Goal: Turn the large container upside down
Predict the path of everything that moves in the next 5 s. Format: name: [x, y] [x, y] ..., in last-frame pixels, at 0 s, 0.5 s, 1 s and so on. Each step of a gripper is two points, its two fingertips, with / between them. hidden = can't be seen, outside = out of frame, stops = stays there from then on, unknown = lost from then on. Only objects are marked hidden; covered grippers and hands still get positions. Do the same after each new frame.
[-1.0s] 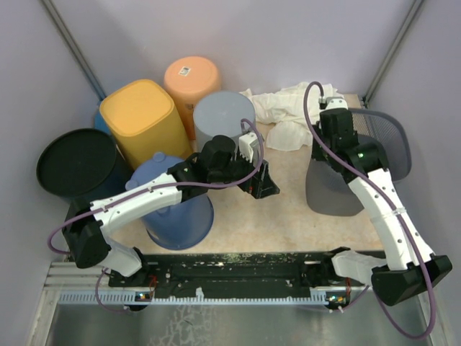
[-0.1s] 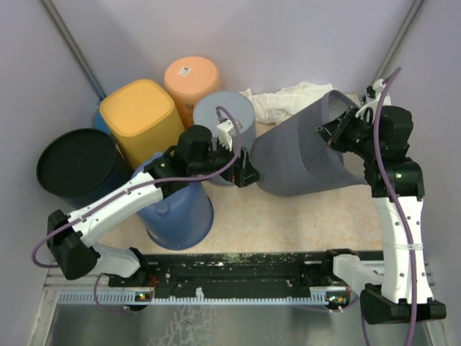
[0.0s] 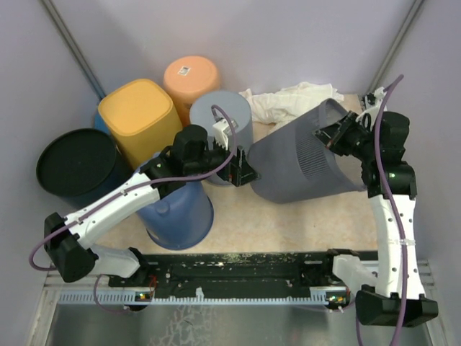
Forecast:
large dark gray slotted bin: [308, 156] [305, 168] [302, 179] [302, 180] [302, 180] [302, 180] [303, 180] [308, 179] [302, 160] [305, 166] [305, 166]
robot's left gripper: [245, 166]/[261, 176] [246, 170]/[260, 179] [253, 172]/[268, 179] [254, 154]/[273, 161] [255, 157]/[276, 164] [250, 148]/[272, 156] [256, 156]/[277, 164] [265, 158]/[284, 165] [282, 125]/[298, 130] [309, 147]/[318, 154] [291, 133]/[305, 146]
robot's right gripper: [314, 131]/[315, 132] [317, 138]/[318, 139] [327, 175]/[341, 183] [339, 179]/[360, 191] [348, 181]/[357, 186] [347, 179]/[356, 184] [348, 179]/[356, 184] [351, 180]/[360, 186] [349, 185]/[356, 191] [332, 193]/[341, 204] [375, 153]/[401, 173]

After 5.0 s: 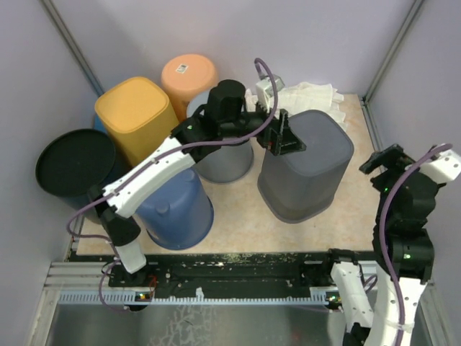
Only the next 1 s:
robot's left gripper: [290, 133]/[305, 145] [185, 98]/[211, 101] [159, 105]/[186, 105]
robot's right gripper: [376, 152]/[402, 172] [382, 94]/[414, 111] [371, 94]/[403, 109]

